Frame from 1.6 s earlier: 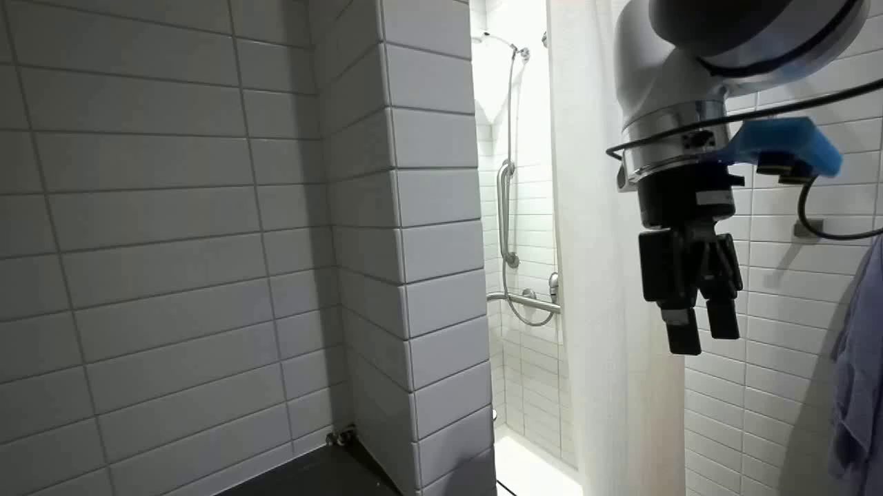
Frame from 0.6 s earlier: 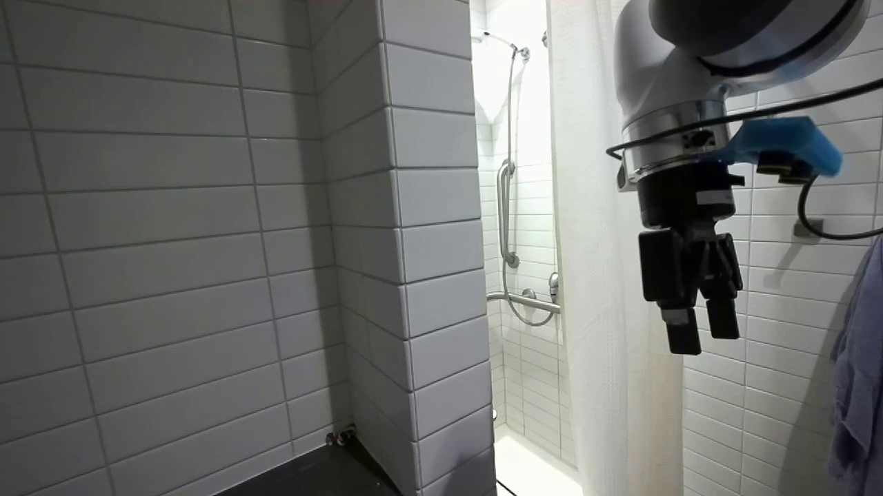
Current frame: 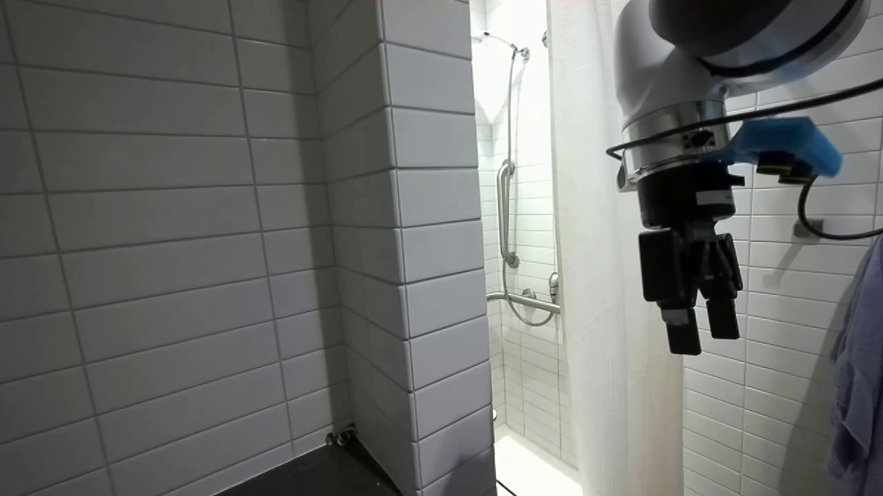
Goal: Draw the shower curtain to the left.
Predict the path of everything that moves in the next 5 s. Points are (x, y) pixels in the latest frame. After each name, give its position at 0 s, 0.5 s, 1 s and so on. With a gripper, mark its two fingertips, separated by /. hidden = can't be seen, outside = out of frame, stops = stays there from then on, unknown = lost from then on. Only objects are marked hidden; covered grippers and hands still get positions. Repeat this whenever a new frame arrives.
gripper: (725, 342)/(690, 356) (725, 342)/(690, 356) (725, 342)/(690, 356) (725, 342)/(690, 356) (725, 342)/(690, 356) (728, 341)/(691, 355) (767, 332)/(732, 349) (828, 288)/(797, 309) outside outside outside

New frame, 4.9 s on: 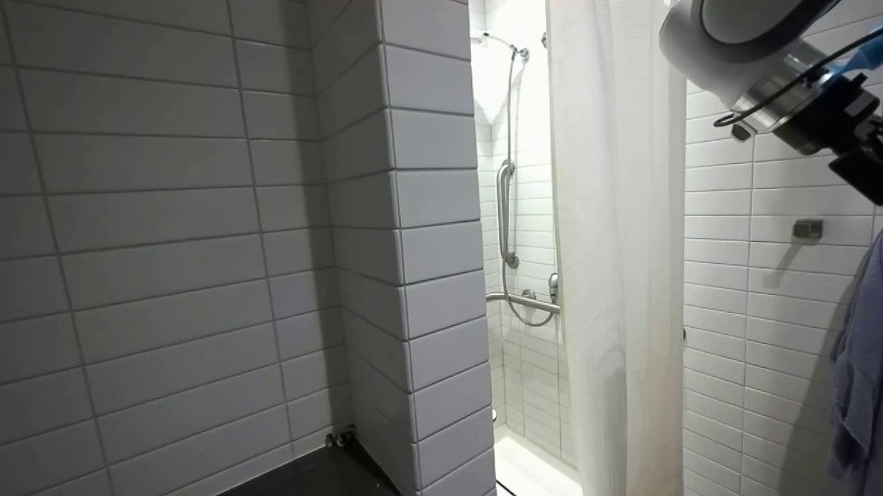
gripper: outside outside (819, 152)/(849, 169) (765, 157)/(810, 164) (783, 160)/(831, 161) (795, 158)/(843, 156) (790, 175)/(815, 184) (817, 169)/(812, 190) (846, 141)/(816, 177) (848, 128)/(803, 177) (859, 115)/(803, 176)

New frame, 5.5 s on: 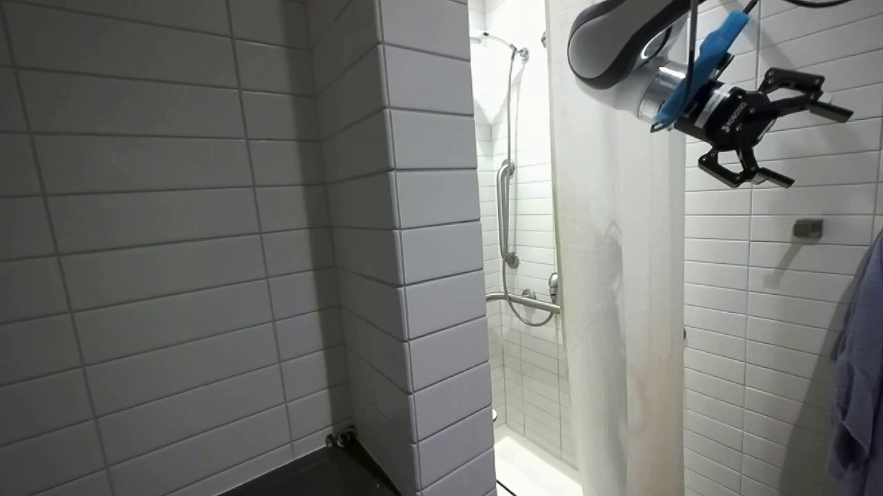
gripper: (851, 122)/(797, 184) (821, 147)/(769, 193) (789, 164)/(746, 189) (776, 170)/(738, 186) (776, 170)/(738, 186) (770, 184)/(731, 200) (754, 220)/(713, 238) (761, 205)/(724, 238) (763, 166)/(737, 208) (720, 141)/(709, 184) (664, 145)/(660, 187)

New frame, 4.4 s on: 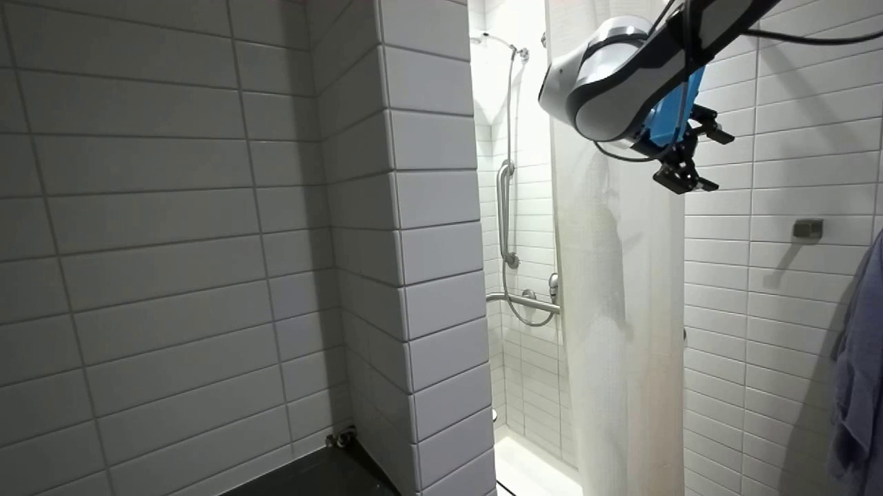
gripper: (730, 143)/(717, 187) (675, 142)/(670, 184) (631, 161)/(633, 200) (617, 174)/(632, 208) (628, 173)/(658, 200) (646, 163)/(685, 181) (646, 145)/(689, 155) (643, 139)/(685, 145) (645, 130)/(686, 134) stops

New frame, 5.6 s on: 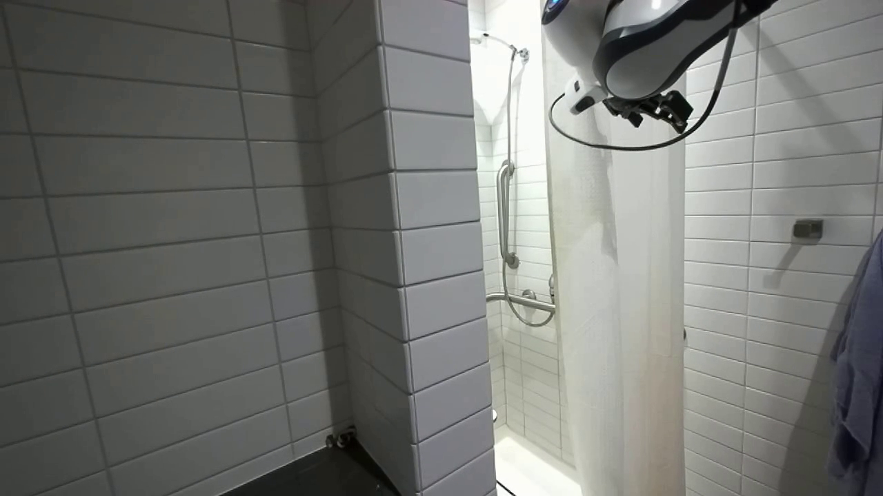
white shower curtain: (620, 248) (620, 248) (620, 248) (617, 247) (613, 244) (606, 241) (601, 240) (595, 237) (586, 236) (579, 236) (576, 237)
gripper: (642, 124)/(683, 129) (642, 124)/(683, 129) (641, 125)/(682, 130) (625, 112)/(667, 115) (585, 103)/(625, 106) (552, 94)/(591, 99) (534, 88)/(573, 94) (521, 86)/(560, 92) (491, 80)/(528, 87) (461, 62)/(497, 72) (438, 34)/(471, 50)

